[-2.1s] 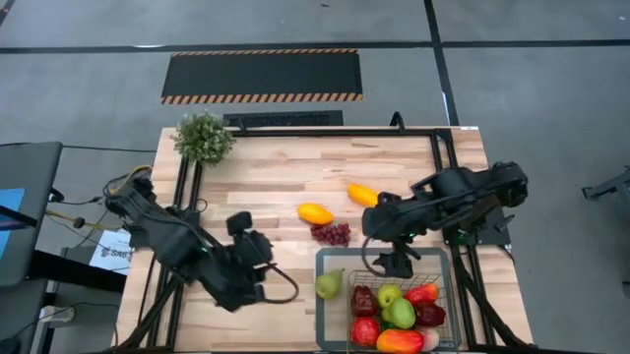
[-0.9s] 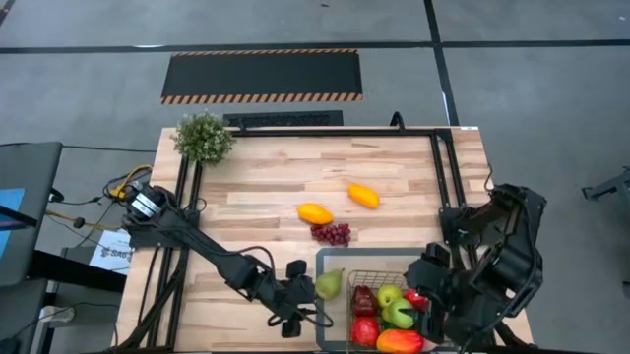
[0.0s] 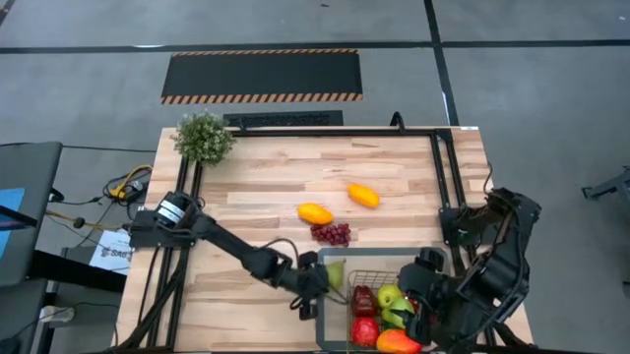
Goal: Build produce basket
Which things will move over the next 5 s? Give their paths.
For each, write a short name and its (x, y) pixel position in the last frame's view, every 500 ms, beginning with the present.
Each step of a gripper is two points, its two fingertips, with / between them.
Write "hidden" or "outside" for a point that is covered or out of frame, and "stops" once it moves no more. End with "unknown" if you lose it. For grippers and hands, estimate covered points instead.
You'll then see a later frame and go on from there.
green pear: (333, 274) (336, 252) (342, 249) (356, 254) (357, 253) (356, 252) (357, 255) (360, 260) (363, 265) (372, 288) (380, 306)
robot's left gripper: (329, 291)/(329, 292) (335, 264)/(335, 264) (307, 240)/(307, 240) (287, 215)/(291, 228) (281, 208)/(285, 227) (281, 207)/(285, 225) (281, 207)/(285, 225) (279, 206)/(283, 225) (273, 205)/(277, 223) (272, 198)/(277, 216) (274, 194)/(280, 212)
robot's right gripper: (392, 311)/(400, 277) (370, 280)/(382, 249) (354, 248)/(369, 222) (348, 253)/(364, 233) (354, 256)/(371, 238) (348, 262)/(362, 244) (349, 260)/(362, 242) (349, 257)/(358, 245) (342, 252)/(350, 240) (388, 314)/(394, 298) (379, 314)/(387, 295)

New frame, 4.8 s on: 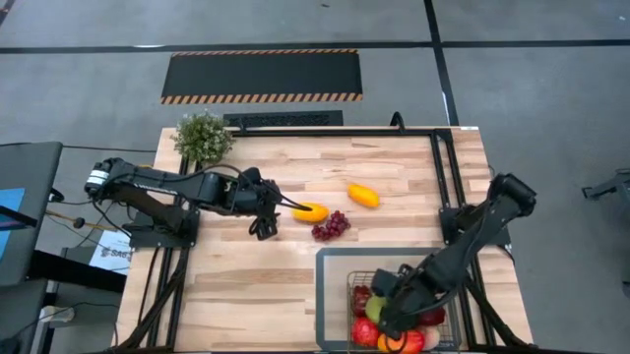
green pear: (380, 309) (380, 301) (380, 295) stops
yellow mango: (363, 196) (363, 196) (363, 196) (363, 196) (363, 196) (361, 199) (378, 217) (393, 235) (401, 255) (410, 275) (418, 291)
robot's left gripper: (274, 195)/(280, 213) (273, 195)/(280, 212) (270, 205)/(276, 222) (265, 210)/(271, 227) (265, 209)/(271, 227) (263, 209)/(269, 226) (261, 209)/(267, 226) (263, 205)/(270, 223) (269, 204)/(277, 221) (270, 203)/(278, 219) (264, 205)/(271, 222)
robot's right gripper: (382, 319)/(389, 302) (373, 311)/(385, 286) (363, 251)/(375, 227) (360, 198)/(371, 177) (361, 202)/(372, 183) (362, 209)/(370, 196) (366, 202)/(374, 190) (396, 266)/(401, 252) (423, 312)/(427, 294) (423, 314)/(430, 289) (369, 259)/(377, 234)

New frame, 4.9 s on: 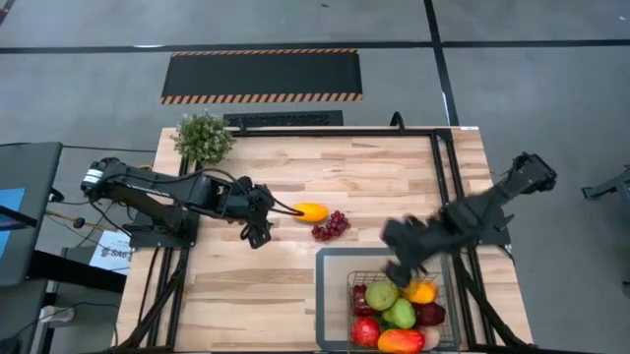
yellow mango: (310, 211) (310, 211) (312, 211) (316, 211) (317, 201) (353, 253) (366, 286) (371, 310) (374, 325) stops
robot's left gripper: (267, 206)/(274, 223) (251, 202)/(259, 218) (244, 200)/(252, 216) (244, 200)/(252, 216) (244, 199)/(252, 215) (244, 198)/(253, 214) (247, 194)/(256, 210) (248, 192)/(258, 208) (245, 192)/(254, 208) (239, 192)/(249, 208) (238, 192)/(248, 208)
robot's right gripper: (385, 278)/(393, 254) (328, 226)/(334, 204) (304, 218)/(309, 197) (311, 222)/(315, 205) (311, 213)/(315, 199) (345, 258)/(350, 242) (369, 340)/(375, 322) (368, 347)/(376, 322) (352, 289)/(359, 262) (329, 237)/(328, 213) (333, 244)/(330, 223)

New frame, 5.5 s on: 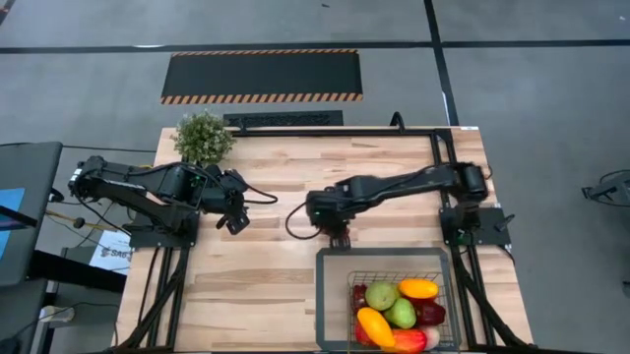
bunch of red grapes: (334, 227) (370, 263) (414, 312) hidden hidden hidden (432, 338) stops
robot's left gripper: (238, 192)/(248, 208) (239, 190)/(249, 205) (243, 190)/(253, 205) (246, 190)/(256, 205) (250, 183)/(259, 199) (238, 154)/(243, 176) (214, 166)/(214, 182) (219, 184)/(217, 197) (234, 199)/(233, 213) (247, 213)/(243, 227) (248, 206)/(246, 220)
robot's right gripper: (328, 229)/(328, 227) (363, 256)/(363, 254) (415, 309)/(415, 305) (420, 330)/(422, 322) (399, 300)/(405, 279) (397, 192)/(405, 170) (412, 193)/(412, 175) (426, 207)/(418, 188) (403, 205)/(400, 190) (395, 202)/(396, 189) (394, 202)/(396, 188)

